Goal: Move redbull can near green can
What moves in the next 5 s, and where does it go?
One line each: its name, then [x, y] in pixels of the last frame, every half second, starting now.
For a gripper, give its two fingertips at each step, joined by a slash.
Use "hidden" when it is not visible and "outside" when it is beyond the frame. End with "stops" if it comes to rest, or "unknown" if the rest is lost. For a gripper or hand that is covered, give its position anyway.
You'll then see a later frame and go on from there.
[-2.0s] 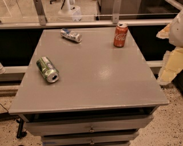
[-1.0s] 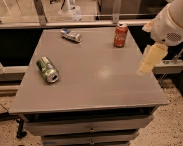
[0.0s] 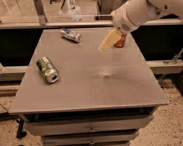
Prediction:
blue and silver Red Bull can: [71, 35] [71, 35] [71, 35] [71, 35] [71, 35] [71, 35] [71, 35] [71, 35] [70, 35] [70, 37] [76, 45]
robot gripper: [101, 50]/[111, 14] [98, 50]/[109, 15] [90, 50]/[104, 17] [75, 49]/[90, 23] [67, 45]/[80, 27] [65, 43]/[74, 29] [65, 44]/[71, 30] [68, 40]/[70, 31] [69, 39]/[71, 31] [71, 42]/[74, 33] [78, 50]/[80, 39]

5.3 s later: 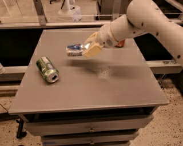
blue and silver Red Bull can: [79, 50] [86, 56] [86, 61] [83, 64] [81, 67] [78, 71] [76, 75] [76, 75] [75, 74] [74, 73] [74, 76]
robot gripper: [83, 54]/[84, 44] [90, 61]/[90, 48] [91, 67]/[90, 52] [89, 70]/[86, 55] [86, 72]/[83, 59] [84, 76]/[81, 63] [81, 80]/[78, 67] [81, 80]/[78, 67] [83, 83]/[77, 65] [88, 89]/[75, 61] [89, 92]/[73, 61]

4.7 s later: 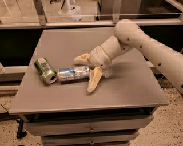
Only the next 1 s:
robot gripper: [90, 91]/[74, 60] [92, 90]/[75, 57] [98, 82]/[81, 43]

